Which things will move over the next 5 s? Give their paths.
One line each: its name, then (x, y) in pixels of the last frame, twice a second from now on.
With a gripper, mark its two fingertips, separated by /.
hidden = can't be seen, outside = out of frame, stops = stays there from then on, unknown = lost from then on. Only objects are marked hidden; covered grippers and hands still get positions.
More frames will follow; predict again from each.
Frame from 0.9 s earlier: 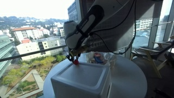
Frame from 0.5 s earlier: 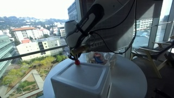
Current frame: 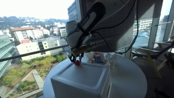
red toy strawberry: (78, 63) (78, 63) (78, 63) (83, 59) (92, 55) (97, 58) (99, 58) (100, 58) (102, 59) (104, 63) hidden
gripper: (80, 61)/(76, 64) (81, 63)/(73, 67) (80, 64)/(76, 67) (85, 59)/(81, 61) (95, 55)/(91, 57) (99, 59)/(95, 60) (101, 58)/(94, 60) (95, 56)/(87, 57) (91, 59)/(83, 59) (91, 61)/(84, 62) (89, 64)/(84, 64)

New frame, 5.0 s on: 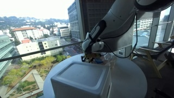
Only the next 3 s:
gripper: (89, 64)/(84, 64) (89, 64)/(88, 64) (90, 62)/(90, 62) (92, 53)/(92, 53) (97, 58)/(97, 58) (101, 53)/(94, 53) (112, 49)/(102, 50)

